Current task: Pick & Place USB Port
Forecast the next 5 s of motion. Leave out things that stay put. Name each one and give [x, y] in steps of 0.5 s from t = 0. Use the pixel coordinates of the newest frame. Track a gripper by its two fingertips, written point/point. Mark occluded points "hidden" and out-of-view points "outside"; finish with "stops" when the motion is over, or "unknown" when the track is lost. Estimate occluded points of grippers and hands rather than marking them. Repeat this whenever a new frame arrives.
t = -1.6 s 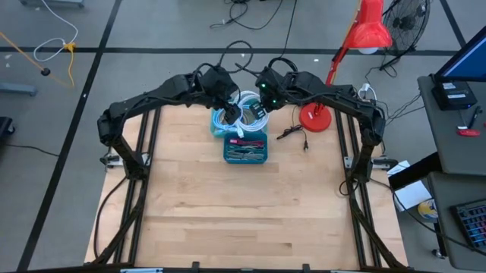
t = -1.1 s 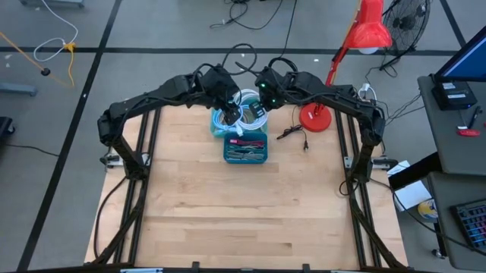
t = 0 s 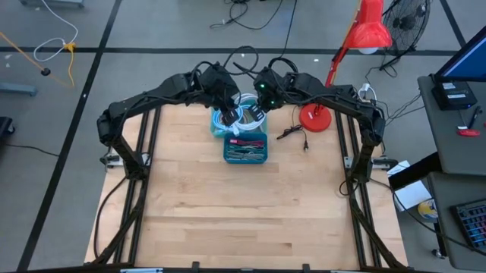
white coiled cable: [246, 112] [240, 112] [234, 112] [229, 112] stops
robot's left gripper: [238, 106]/[239, 108] [221, 100]/[222, 101] [228, 102]/[229, 102] [218, 109]/[219, 109] [212, 114]/[216, 114] [212, 113]/[219, 114] [231, 116]/[231, 116] [242, 118]/[242, 118] [243, 122]/[243, 122] [240, 117]/[240, 117] [246, 113]/[246, 113]
robot's right gripper: [259, 104]/[259, 104] [260, 100]/[264, 97] [260, 104]/[265, 100] [261, 105]/[266, 101] [259, 106]/[263, 102] [256, 107]/[260, 103] [255, 107]/[260, 103] [254, 107]/[258, 103] [253, 120]/[257, 116] stops

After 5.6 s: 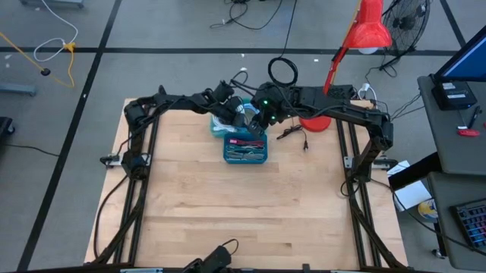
robot's left gripper: [246, 127]/[246, 127] [246, 124]/[246, 124] [241, 104]/[241, 104] [211, 113]/[211, 113] [200, 140]/[200, 140] [203, 152]/[203, 152] stops
robot's right gripper: [251, 122]/[255, 118] [252, 124]/[255, 120] [249, 123]/[253, 119] [243, 134]/[247, 130] [234, 164]/[234, 164] [268, 175]/[268, 175] [296, 165]/[296, 165] [302, 169]/[302, 169] [302, 169]/[302, 169] [300, 163]/[300, 163] [301, 158]/[301, 158]

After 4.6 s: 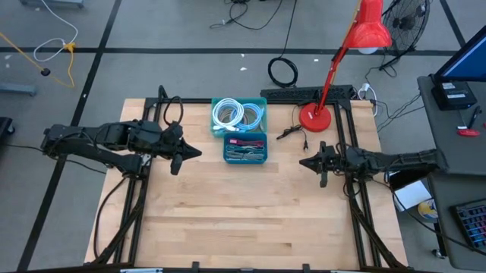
robot's left gripper: [202, 153]/[202, 153] [202, 154]/[202, 154] [201, 154]/[201, 154] [201, 155]/[201, 155] [196, 155]/[196, 155] [190, 151]/[190, 151] [189, 152]/[189, 152] [185, 138]/[185, 138] [182, 143]/[182, 144] [187, 149]/[188, 149] [189, 149]/[189, 150]
robot's right gripper: [300, 162]/[300, 162] [302, 156]/[302, 156] [304, 150]/[304, 150] stops

